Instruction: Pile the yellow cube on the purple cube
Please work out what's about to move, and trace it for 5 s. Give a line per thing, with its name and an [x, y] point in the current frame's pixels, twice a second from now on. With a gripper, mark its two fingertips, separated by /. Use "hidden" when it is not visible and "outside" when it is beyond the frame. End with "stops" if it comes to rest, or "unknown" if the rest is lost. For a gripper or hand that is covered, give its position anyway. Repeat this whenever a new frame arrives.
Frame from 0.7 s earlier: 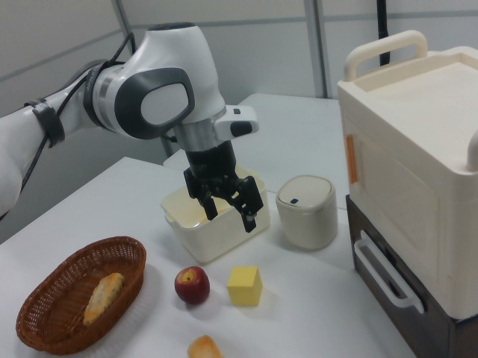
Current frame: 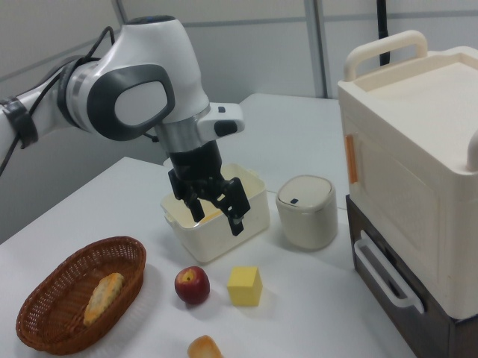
yellow cube: [245, 286] [245, 286] [245, 286] [245, 286] [245, 286] [244, 286] [244, 285] [249, 273] hidden hidden hidden
gripper: [238, 232]/[203, 220] [229, 241]/[193, 229] [236, 252]/[199, 240] [249, 263]/[213, 254] [255, 271]/[221, 264] [256, 278]/[223, 273] [256, 281]/[232, 277] [259, 264]/[240, 261] [276, 283]/[252, 279] [310, 347]/[279, 340] outside

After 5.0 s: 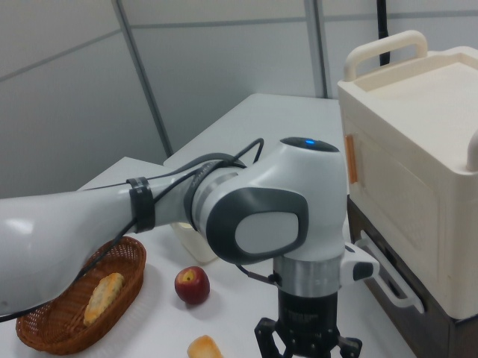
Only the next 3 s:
gripper: outside outside outside outside outside [293, 295]/[250, 284] [240, 244]/[206, 233]

